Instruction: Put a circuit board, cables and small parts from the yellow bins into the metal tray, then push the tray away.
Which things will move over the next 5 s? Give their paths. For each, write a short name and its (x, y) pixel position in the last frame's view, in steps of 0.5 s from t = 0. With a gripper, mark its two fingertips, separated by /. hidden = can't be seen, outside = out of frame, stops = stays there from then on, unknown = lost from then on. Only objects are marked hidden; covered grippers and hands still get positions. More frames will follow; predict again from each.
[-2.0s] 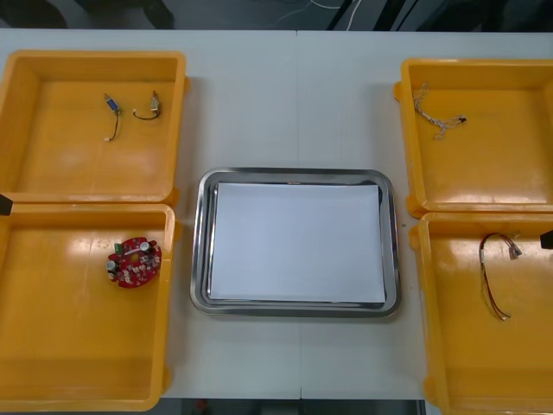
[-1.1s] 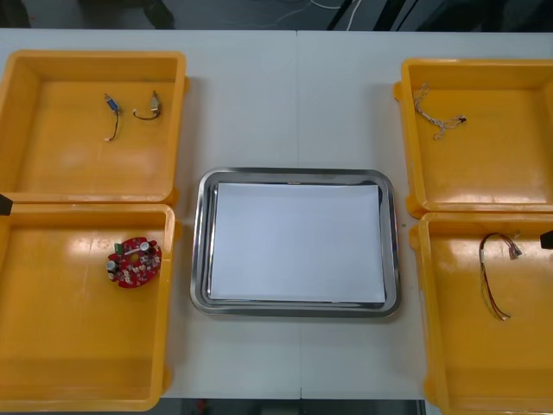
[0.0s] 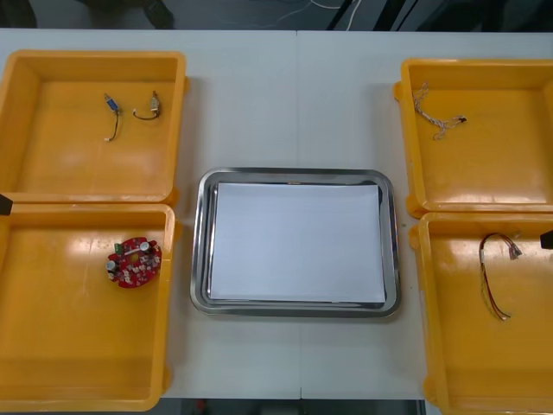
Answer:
robot's left gripper: (8, 211)/outside (8, 211)/outside (8, 211)/outside (8, 211)/outside (8, 211)/outside (8, 211)/outside (17, 221)/outside (17, 216)/outside (49, 219)/(16, 229) (87, 232)/(57, 244) (105, 246)/(76, 257)
robot's right gripper: (541, 244)/outside (541, 244)/outside (541, 244)/outside (541, 244)/outside (541, 244)/outside (541, 244)/outside (542, 243)/outside (543, 253)/outside (533, 278)/outside (510, 290)/(541, 295) (495, 296)/(523, 302)

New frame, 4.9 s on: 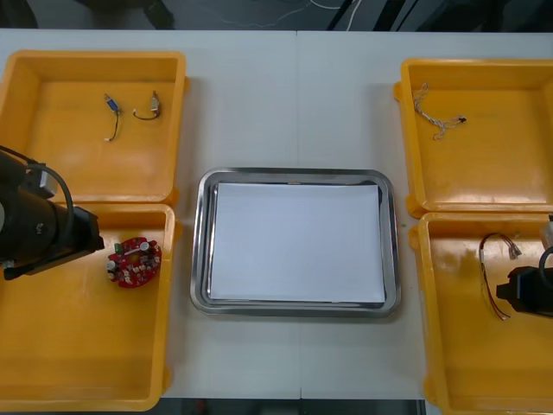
red round circuit board: (135, 263) (135, 263) (135, 263) (135, 263) (135, 265) (136, 266) (121, 271) (98, 286) (82, 307) (76, 315) (76, 314)
multicolored wire harness: (497, 273) (497, 273) (497, 273) (499, 273) (503, 273) (507, 273) (516, 285) (523, 305) (525, 314) stops
robot's left gripper: (100, 246)/(71, 257) (115, 250)/(87, 260) (119, 253)/(91, 262) (119, 259)/(93, 268) (116, 261)/(106, 264) (116, 262)/(109, 265) (107, 266)/(100, 269) (79, 284)/(72, 287) (64, 303)/(56, 305) (59, 309)/(51, 311) (59, 307)/(50, 309)
robot's right gripper: (497, 293)/(525, 299) (486, 306)/(514, 312) (481, 309)/(508, 316) (485, 310)/(505, 315) (496, 312)/(496, 312) (522, 313)/(522, 313) (539, 337)/(540, 337) (546, 361)/(547, 361) (549, 368)/(549, 369) (539, 363)/outside (551, 329)/outside

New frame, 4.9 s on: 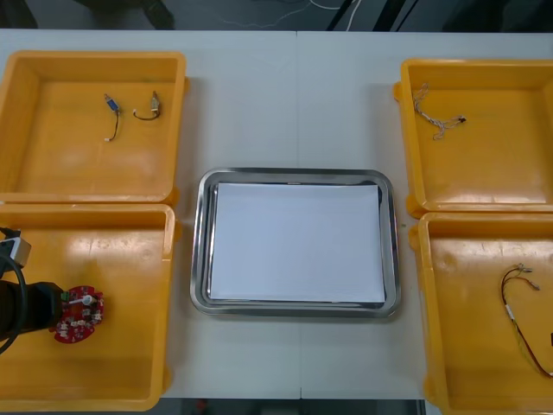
multicolored wire harness: (524, 316) (524, 316) (524, 316) (524, 316) (524, 316) (524, 316) (525, 316) (528, 316) hidden hidden (550, 227)
robot's left gripper: (59, 308)/(51, 310) (69, 304)/(40, 310) (67, 309)/(38, 316) (58, 291)/(27, 299) (57, 280)/(26, 288) (64, 282)/(34, 288) (73, 289)/(44, 294) (75, 292)/(46, 296) (75, 292)/(46, 297) (76, 293)/(47, 297) (66, 296)/(60, 297)
robot's right gripper: outside (526, 297)/outside (515, 305)/(544, 301) (502, 308)/(528, 301) (498, 309)/(524, 302) (498, 309)/(523, 303) (501, 309)/(519, 304) (509, 305)/(509, 305) (551, 299)/(551, 298) outside outside

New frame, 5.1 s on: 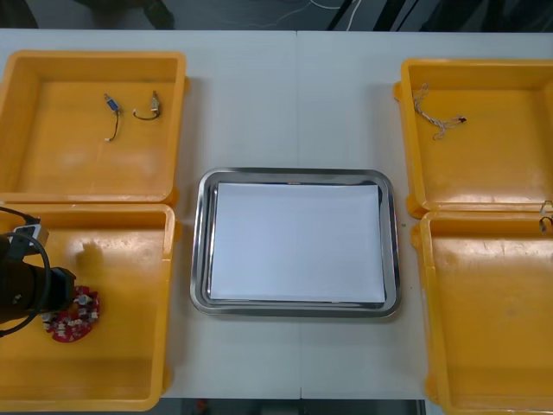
red round circuit board: (71, 314) (73, 316) (57, 290) (61, 261) (101, 237) (157, 238) (215, 259) (238, 271) (239, 271) (241, 266) (242, 265)
multicolored wire harness: (550, 227) (526, 233) (491, 252) (464, 249) (455, 246) (456, 245) stops
robot's left gripper: (66, 296)/(61, 297) (67, 298)/(63, 299) (52, 273)/(46, 274) (54, 243)/(48, 243) (98, 216)/(92, 216) (151, 219)/(145, 219) (208, 236)/(203, 236) (232, 249)/(227, 248) (233, 250)/(228, 250) (236, 248)/(229, 247) (247, 248)/(219, 246)
robot's right gripper: outside (525, 233)/(525, 233) (473, 245)/(474, 244) (443, 241)/(444, 241) (435, 241)/(435, 240) (437, 239)/(437, 238) stops

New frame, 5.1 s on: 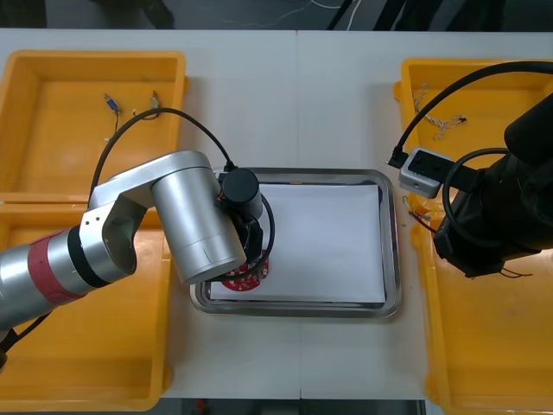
multicolored wire harness: (459, 245) (456, 243) (416, 253) (377, 263) (344, 271) (338, 272) stops
robot's left gripper: (246, 248)/(219, 246) (243, 242)/(214, 241) (197, 204)/(165, 208) (143, 169)/(111, 173) (104, 147)/(71, 152) (97, 137)/(69, 145) (99, 116)/(73, 128) (102, 111)/(78, 124) (114, 100)/(92, 114) (122, 97)/(101, 110) (122, 98)/(101, 111)
robot's right gripper: (440, 238)/(440, 237) (436, 236)/(437, 235) (403, 246)/(403, 245) (354, 265)/(354, 264) (334, 267)/(334, 266) (329, 275)/(329, 275) (322, 279)/(322, 278) (324, 295)/(324, 266) (315, 266)/(317, 236) (338, 221)/(349, 190) (386, 144)/(408, 119)

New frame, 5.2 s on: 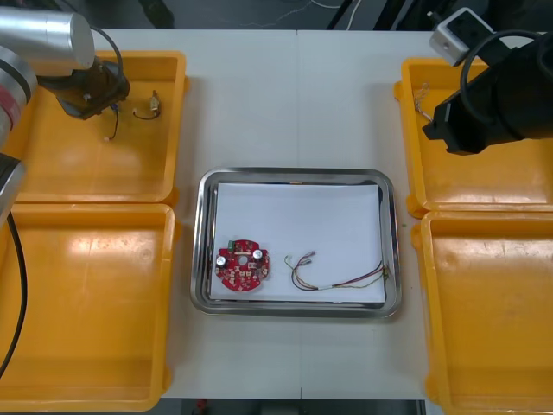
short cable with blue USB plug: (113, 116) (113, 116) (112, 115) (107, 115) (102, 115) (105, 120) (138, 144) (175, 170) (218, 200) (231, 221) (228, 230)
robot's left gripper: (124, 100)/(104, 112) (130, 99)/(109, 111) (123, 104)/(116, 108) (122, 113)/(115, 116) (103, 99)/(94, 102) (120, 111)/(111, 113) (141, 132)/(132, 133) (197, 153)/(188, 154) (238, 190)/(229, 192) (247, 208)/(238, 209) (245, 213)/(237, 215)
robot's right gripper: (425, 134)/(451, 113) (489, 129)/(522, 118) (499, 130)/(531, 123) (490, 124)/(521, 123) (486, 93)/(516, 94) (481, 92)/(508, 95) (454, 107)/(480, 110) (453, 115)/(478, 117) (453, 115)/(478, 117) (450, 123)/(475, 125) (448, 122)/(472, 124)

